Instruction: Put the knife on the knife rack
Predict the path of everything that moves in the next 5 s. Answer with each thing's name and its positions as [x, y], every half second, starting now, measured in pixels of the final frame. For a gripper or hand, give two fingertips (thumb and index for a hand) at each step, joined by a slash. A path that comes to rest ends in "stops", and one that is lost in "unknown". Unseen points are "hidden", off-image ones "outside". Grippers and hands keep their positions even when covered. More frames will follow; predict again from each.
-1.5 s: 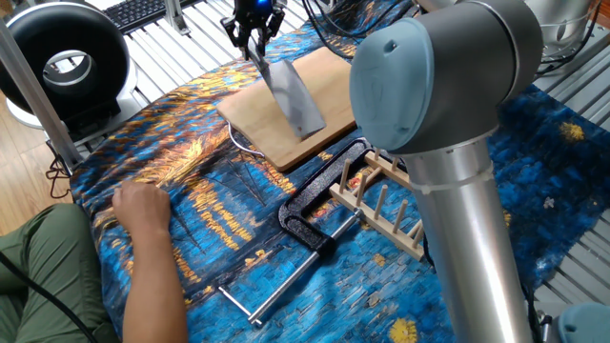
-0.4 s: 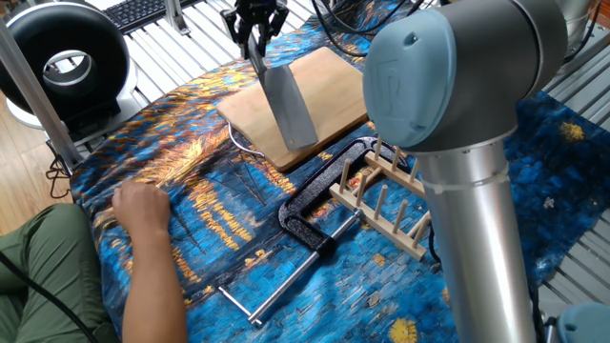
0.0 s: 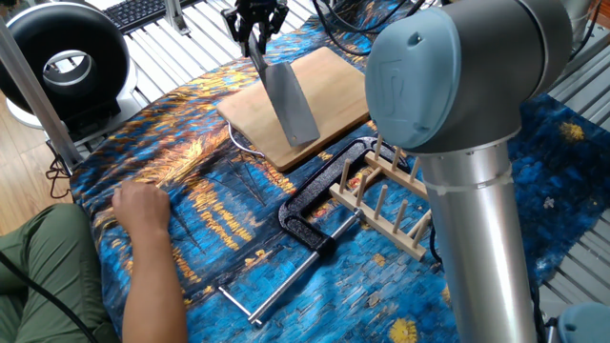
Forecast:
steel cleaver knife: [284, 95] [278, 90] [272, 85] [274, 81] [274, 75] [270, 70] [264, 67] [253, 73] stops
human hand: [116, 191]/[128, 182] [141, 156]/[165, 140] [167, 120]/[202, 97] [171, 121]/[208, 102] [120, 191]/[127, 174] stops
gripper: [251, 55]/[252, 55] [240, 56]/[241, 56] [229, 59]/[230, 59] [232, 58]/[233, 58] [232, 53]/[233, 53] [225, 48]/[232, 46] [218, 46]/[229, 42] [208, 42]/[222, 38] [216, 46]/[230, 41] [230, 58]/[248, 52] [239, 68]/[258, 59]

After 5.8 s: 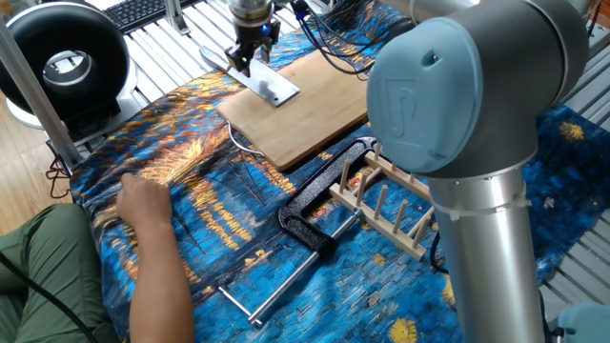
steel cleaver knife: [253, 75] [253, 75] [253, 75] [253, 75] [254, 75] [255, 74] [259, 71] [260, 69] [261, 67] [264, 65] [266, 62]
human hand: [120, 191]/[127, 174] [120, 191]/[127, 174] [120, 191]/[127, 174] [120, 191]/[127, 174] [120, 191]/[127, 174] [120, 191]/[127, 174] [120, 191]/[127, 174] [122, 182]/[129, 165] [134, 135]/[140, 118] [171, 62]/[184, 50] [195, 40]/[208, 31]
gripper: [245, 76]/[263, 62] [241, 78]/[258, 64] [235, 82]/[251, 67] [237, 84]/[252, 68] [239, 84]/[254, 69] [242, 84]/[256, 69] [246, 80]/[257, 69] [245, 77]/[254, 68] [245, 73]/[252, 66] [247, 69]/[251, 65] [252, 64]/[253, 64]

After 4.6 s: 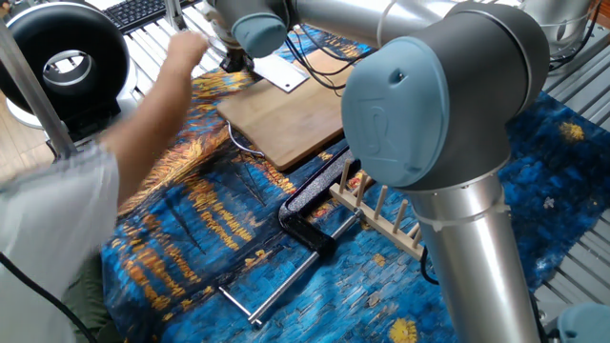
steel cleaver knife: [265, 64] [266, 62] [268, 60] [269, 58] [266, 55] [267, 52] [269, 52] [273, 48] [274, 49] [270, 51] [270, 51]
human hand: [181, 44]/[197, 34] [198, 40]/[211, 30] [215, 35]/[224, 26] [217, 34]/[226, 26] [213, 30]/[222, 23] [215, 33]/[227, 28] [184, 64]/[205, 55] [145, 170]/[158, 156] [137, 195]/[148, 179] stops
gripper: [247, 69]/[251, 65] [252, 64]/[253, 64] [254, 58]/[254, 58] [249, 59]/[258, 48] [243, 61]/[253, 49] [251, 54]/[252, 53] [256, 51]/[257, 50] [259, 46]/[259, 46] [260, 45]/[260, 45] [254, 48]/[255, 48] [252, 48]/[253, 48]

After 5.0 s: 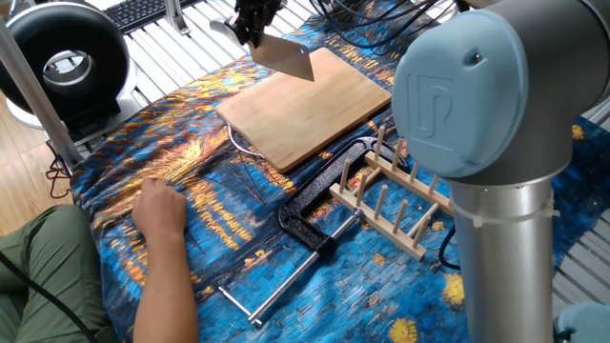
steel cleaver knife: [270, 51] [276, 51] [283, 49] [280, 48] [278, 50] [296, 51] [302, 52] [312, 54] [347, 55] [360, 55] [369, 63]
human hand: [137, 194]/[148, 179] outside outside outside outside outside [2, 255]/[11, 233] [22, 264]/[30, 242] [115, 208]/[126, 191] [140, 204]/[151, 187] [142, 209]/[152, 191]
gripper: [252, 48]/[253, 48] [258, 47]/[259, 47] [266, 44]/[266, 44] [261, 44]/[261, 43] [257, 46]/[257, 45] [276, 47]/[276, 47] [281, 50]/[281, 49] [290, 53]/[291, 52] [326, 54]/[326, 54] [334, 56]/[334, 56] [341, 63]/[341, 62]

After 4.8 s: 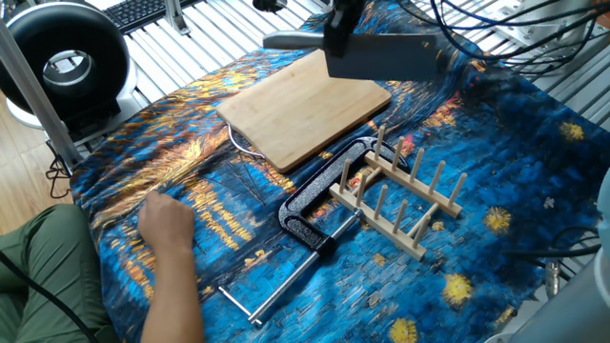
steel cleaver knife: [362, 54] [378, 76] [381, 88] [365, 85] [360, 90] [359, 104] [365, 110] [372, 110] [378, 111] [377, 118] [377, 131]
gripper: [335, 58]/[335, 58] [351, 78]/[352, 77] [358, 96]/[358, 95] [343, 93]/[343, 93] [336, 91]/[336, 91] [340, 112]/[340, 111] [347, 124]/[347, 123] [353, 126]/[352, 125] [363, 123]/[363, 123] [360, 126]/[359, 125] [365, 135]/[365, 135]

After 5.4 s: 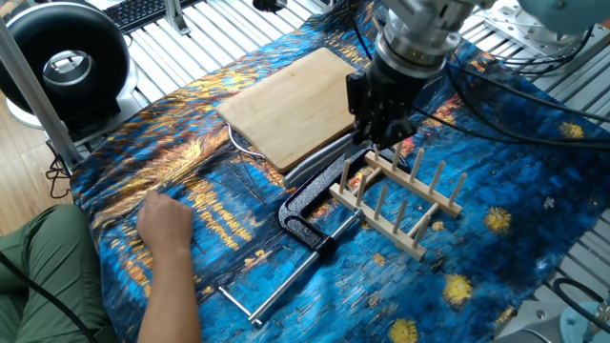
steel cleaver knife: [373, 137] [377, 139] [382, 141] [387, 143] [388, 144] [376, 148] [366, 148] [360, 151] [356, 155] [355, 158] [354, 163]
human hand: [142, 209]/[152, 191] [183, 233]/[198, 222] [225, 258]/[244, 252] [266, 282]/[290, 282] [255, 270]/[288, 271] [254, 264]/[293, 267] [254, 264]/[293, 267] [254, 264]/[293, 267] [231, 253]/[261, 249] [183, 232]/[201, 217] [152, 216]/[164, 198]
gripper: [358, 145]/[358, 144] [351, 148]/[350, 148] [357, 145]/[356, 145] [379, 150]/[378, 150] [386, 154]/[385, 154] [372, 157]/[372, 157] [359, 158]/[359, 158] [351, 161]/[351, 160] [344, 164]/[344, 164] [344, 168]/[344, 168] [340, 175]/[340, 174]

